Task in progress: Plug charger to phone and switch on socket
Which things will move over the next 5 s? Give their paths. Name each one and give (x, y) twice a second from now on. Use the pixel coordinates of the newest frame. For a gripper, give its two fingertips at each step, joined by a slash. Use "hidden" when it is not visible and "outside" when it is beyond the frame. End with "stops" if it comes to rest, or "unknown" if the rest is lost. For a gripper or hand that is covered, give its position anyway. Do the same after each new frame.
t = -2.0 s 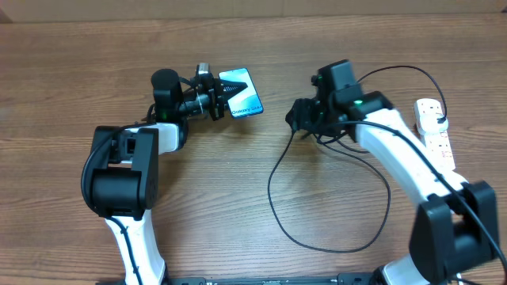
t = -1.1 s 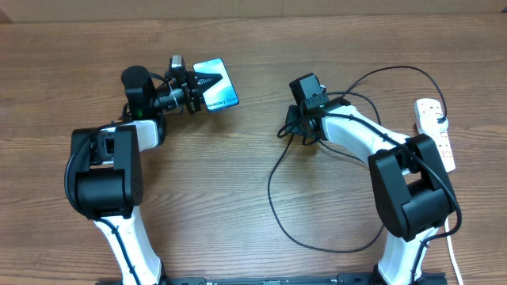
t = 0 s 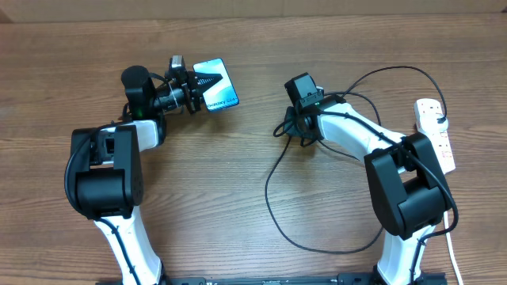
Galaxy smartphone with blue screen: (215, 85) (215, 85) (215, 85) (215, 85) (215, 85) (215, 85) (228, 87) (239, 85) (237, 80) (229, 76) (230, 76)
black charger cable plug: (292, 130) (291, 133) (290, 135) (290, 135) (289, 135) (282, 139) (268, 144) (258, 140) (250, 130) (248, 120) (244, 123)
robot's left gripper: (220, 78)/(220, 78) (220, 78)/(220, 78) (220, 78)/(220, 78) (220, 78)/(220, 78) (220, 78)/(220, 78) (220, 78)/(220, 78) (229, 80)/(229, 80) (246, 79)/(246, 78) (244, 71)/(244, 70) (235, 69)/(235, 69) (236, 69)/(235, 68)
robot's right gripper: (294, 128)/(303, 130) (286, 133)/(304, 136) (287, 136)/(297, 138) (289, 136)/(293, 137) (292, 138)/(292, 138) (282, 142)/(282, 142) (265, 148)/(265, 148) (259, 144)/(259, 144) (250, 131)/(250, 131) (248, 122)/(248, 122) (245, 125)/(245, 125)

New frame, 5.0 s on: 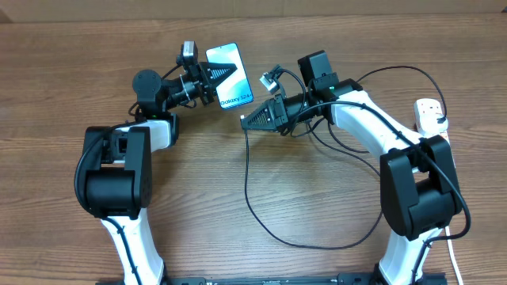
black charger cable plug: (244, 123) (246, 120) (249, 117) (251, 114) stops
robot's left gripper: (236, 69)/(235, 68) (239, 70)/(239, 69) (244, 71)/(244, 71) stops
robot's right gripper: (245, 125)/(245, 125) (248, 123)/(248, 123) (248, 122)/(248, 122) (254, 116)/(254, 116) (252, 116)/(252, 116) (250, 117)/(250, 117) (250, 117)/(250, 117) (250, 117)/(250, 117) (250, 117)/(250, 117) (250, 117)/(250, 117) (254, 114)/(254, 114)

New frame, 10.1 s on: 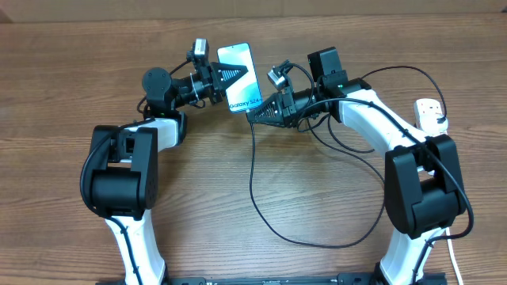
robot's left gripper: (247, 72)/(247, 71) (248, 73)/(247, 72) (247, 71)/(247, 70) (247, 71)/(247, 70) (248, 71)/(248, 70) (248, 70)/(248, 70) (247, 67)/(247, 66) (245, 65)/(245, 64) (244, 64)/(244, 64) (242, 61)/(241, 61) (255, 81)/(255, 81)
robot's right gripper: (251, 117)/(251, 117) (250, 118)/(250, 118) (249, 115)/(249, 115) (249, 115)/(249, 115) (250, 115)/(250, 115) (251, 114)/(251, 114) (250, 109)/(250, 109) (249, 106)/(249, 106) (247, 104)/(247, 104) (245, 99)/(245, 99) (254, 78)/(257, 86)

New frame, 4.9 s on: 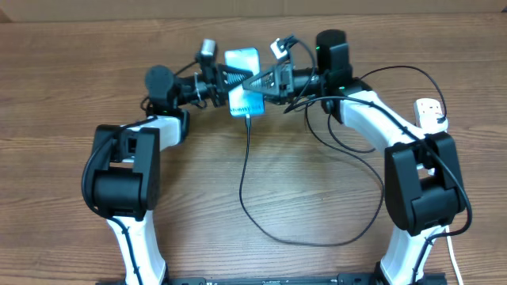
Galaxy smartphone with blue screen: (244, 82) (244, 92) (247, 97) (251, 93) (242, 86) stops
black charger cable plug: (248, 122) (246, 130) (248, 134) (255, 131) (249, 123) stops
robot's left gripper: (252, 77)/(252, 77) (249, 85)/(249, 85) (259, 95)/(259, 95) (256, 86)/(257, 86) (249, 81)/(249, 80) (249, 80)/(249, 79) stops
robot's right gripper: (246, 85)/(249, 90) (312, 48)/(311, 58) (305, 85)/(318, 100) (276, 122)/(289, 124) (256, 130)/(265, 127) (251, 124)/(256, 123) (250, 123)/(254, 123) (245, 124)/(248, 124) stops

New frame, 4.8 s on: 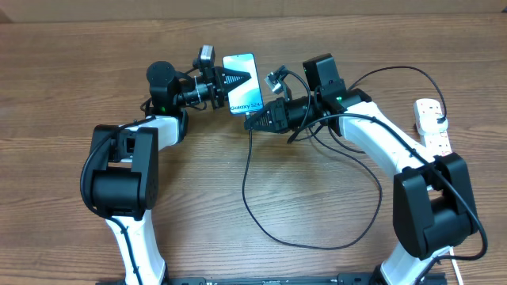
Galaxy smartphone with blue screen: (242, 83) (241, 84) (240, 86) (242, 90) (247, 98) (257, 117) stops
black charger cable plug: (249, 119) (246, 122) (243, 125) (242, 133) (248, 138) (260, 151) stops
robot's left gripper: (250, 78)/(250, 77) (251, 75)/(251, 75) (257, 82)/(257, 82) (251, 86)/(251, 86) (255, 94)/(255, 94) (261, 112)/(261, 112) (246, 117)/(266, 104) (241, 120)/(261, 105) (232, 125)/(253, 109) (210, 102)/(241, 100) (218, 103)/(247, 107)
robot's right gripper: (248, 124)/(248, 124) (248, 122)/(248, 122) (256, 110)/(266, 116) (281, 107)/(300, 109) (283, 110)/(305, 112) (284, 111)/(306, 114) (284, 112)/(306, 115) (288, 115)/(312, 119) (310, 119)/(337, 127) (426, 106)/(455, 133) (486, 116)/outside

